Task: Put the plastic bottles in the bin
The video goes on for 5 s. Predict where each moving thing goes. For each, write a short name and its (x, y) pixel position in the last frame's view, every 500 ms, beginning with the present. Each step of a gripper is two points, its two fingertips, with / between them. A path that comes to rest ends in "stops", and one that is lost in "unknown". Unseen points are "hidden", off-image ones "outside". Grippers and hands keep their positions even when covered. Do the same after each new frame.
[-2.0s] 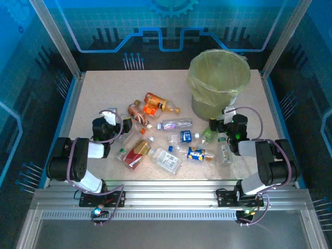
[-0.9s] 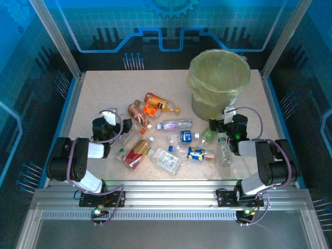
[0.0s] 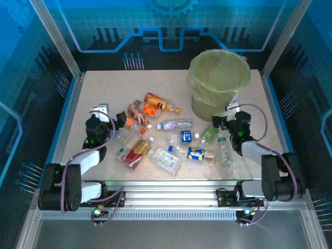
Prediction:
clear water bottle with blue label: (117, 133) (117, 133) (117, 133) (117, 133) (117, 133) (114, 133) (97, 106) (144, 92) (162, 89) (172, 90) (183, 91)
robot's left gripper: (104, 111)/(122, 111) (100, 109)/(116, 103) (102, 132)/(114, 119) (107, 137)/(119, 124) (110, 141)/(121, 128) (111, 139)/(117, 131) (100, 116)/(107, 108) (142, 97)/(151, 97) (173, 97)/(180, 102) (178, 99)/(184, 105) (171, 94)/(182, 105)
robot's right gripper: (216, 115)/(234, 112) (227, 115)/(247, 116) (234, 118)/(254, 121) (233, 119)/(254, 123) (233, 120)/(254, 124) (232, 119)/(253, 122) (232, 111)/(253, 116) (214, 97)/(232, 100) (181, 80)/(190, 79) (179, 79)/(182, 79) (185, 74)/(188, 74)

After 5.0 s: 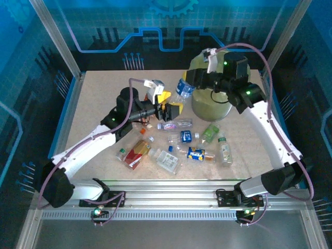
clear water bottle with blue label: (183, 91) (206, 66) (220, 62) (219, 72) (215, 81) (215, 86) hidden hidden hidden hidden hidden
robot's left gripper: (171, 94)/(182, 105) (146, 96)/(163, 103) (129, 99)/(147, 101) (125, 101)/(142, 100) (124, 103)/(141, 102) (123, 104)/(141, 103) (123, 105)/(141, 104) (124, 107)/(141, 106) (126, 107)/(143, 105) (130, 109)/(146, 108) (130, 108)/(146, 107)
robot's right gripper: (184, 74)/(187, 74) (209, 44)/(215, 44) (223, 44)/(229, 43) (216, 59)/(222, 58) (209, 68)/(214, 67) (210, 77)/(215, 77) (205, 76)/(220, 74) (214, 68)/(236, 67) (225, 114)/(247, 116) (222, 143)/(240, 146) (222, 151)/(236, 155)

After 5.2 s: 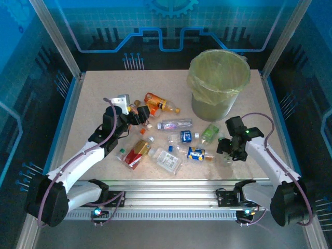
clear bottle with green cap: (225, 151) (226, 151) (230, 150) (232, 147) (235, 128) (231, 89) (214, 66) (211, 74) (211, 79) hidden hidden
bin with green liner: (217, 85) (217, 85) (217, 85) (217, 85) (217, 85) (217, 85) (217, 85) (217, 85) (217, 84) (215, 83) (209, 83)
robot's right gripper: (222, 151)/(236, 156) (220, 149)/(235, 154) (224, 148)/(238, 155) (226, 149)/(235, 153) (233, 129)/(243, 134) (223, 82)/(235, 83) (210, 57)/(221, 57) (209, 73)/(218, 72) (205, 87)/(214, 85) (199, 93)/(208, 92) (191, 95)/(200, 94)

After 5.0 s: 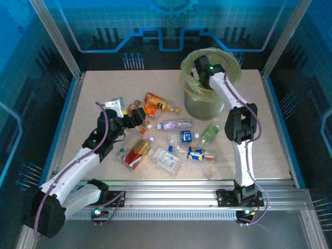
robot's left gripper: (126, 112)/(142, 109) (126, 112)/(142, 109) (125, 115)/(142, 113) (122, 126)/(140, 126) (127, 135)/(144, 137) (129, 141)/(146, 145) (123, 137)/(142, 140) (109, 139)/(128, 136) (106, 139)/(125, 133) stops
robot's right gripper: (191, 95)/(200, 94) (188, 97)/(198, 95) (189, 91)/(205, 88) (196, 79)/(216, 76) (205, 77)/(227, 74) (203, 102)/(225, 98) (180, 147)/(198, 135) (167, 168)/(181, 153) (162, 170)/(174, 153) stops

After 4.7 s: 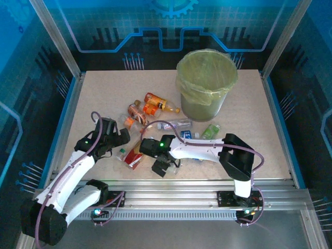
square bottle with white label: (166, 160) (164, 160) (164, 160) (164, 160) (164, 160) (164, 159) (164, 158) (164, 160) (163, 159) (165, 154) (167, 154)
robot's right gripper: (162, 170)/(173, 153) (163, 168)/(174, 152) (162, 168)/(172, 152) (161, 167)/(172, 151) (160, 166)/(171, 150) (158, 166)/(170, 150) (160, 166)/(170, 150) (161, 169)/(171, 153) (162, 165)/(170, 153) (163, 158)/(172, 145) (166, 160)/(175, 147)

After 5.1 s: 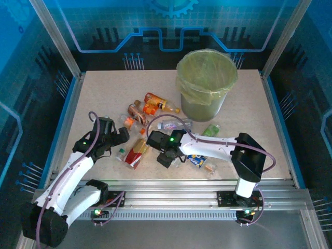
square bottle with white label: (167, 154) (167, 154) (166, 152) (167, 132) (177, 106) (193, 76) (203, 63) (204, 70) hidden hidden hidden
robot's left gripper: (105, 139)/(124, 133) (105, 139)/(124, 133) (105, 138)/(124, 132) (105, 138)/(124, 132) (105, 134)/(123, 128) (105, 126)/(123, 120) (105, 125)/(123, 119) stops
robot's right gripper: (166, 160)/(175, 147) (166, 160)/(175, 147) (164, 158)/(173, 146) (161, 151)/(172, 138) (169, 93)/(184, 83) (184, 63)/(200, 57) (195, 75)/(210, 70) (195, 86)/(209, 81) (195, 81)/(212, 74) (202, 69)/(223, 64) (196, 104)/(217, 96)

